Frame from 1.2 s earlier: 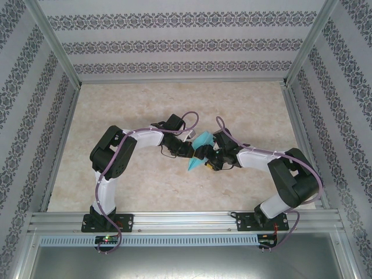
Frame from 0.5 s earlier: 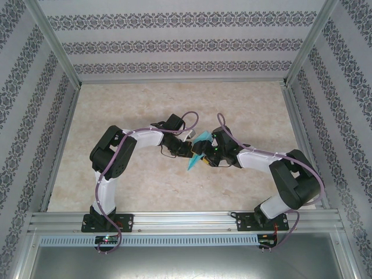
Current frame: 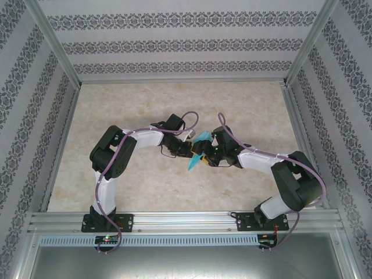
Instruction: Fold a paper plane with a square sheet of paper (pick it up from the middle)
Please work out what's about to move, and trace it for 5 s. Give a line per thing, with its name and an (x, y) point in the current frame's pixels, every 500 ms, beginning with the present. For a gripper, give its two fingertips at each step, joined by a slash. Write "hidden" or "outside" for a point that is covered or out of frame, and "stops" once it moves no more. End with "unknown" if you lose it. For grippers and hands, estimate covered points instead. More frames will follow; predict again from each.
turquoise paper plane: (201, 148) (201, 148) (201, 148) (201, 148) (202, 148) (203, 148) (203, 146) (202, 145) (193, 150) (182, 159) (178, 162)
robot's left gripper: (192, 157)/(193, 157) (192, 157)/(193, 157) (193, 157)/(194, 157) (192, 157)/(193, 158) (193, 157)/(194, 157) (196, 156)/(196, 155) (196, 155)/(197, 154) (196, 152)/(197, 152) (182, 147)/(188, 145) (154, 156)/(163, 153) (152, 157)/(162, 155)
robot's right gripper: (192, 151)/(200, 158) (192, 151)/(201, 159) (192, 151)/(200, 158) (192, 151)/(199, 157) (196, 154)/(201, 159) (199, 156)/(201, 158) (199, 157)/(200, 157) (198, 154)/(198, 154) (195, 158)/(196, 158) (183, 169)/(183, 169) (182, 171)/(186, 171)

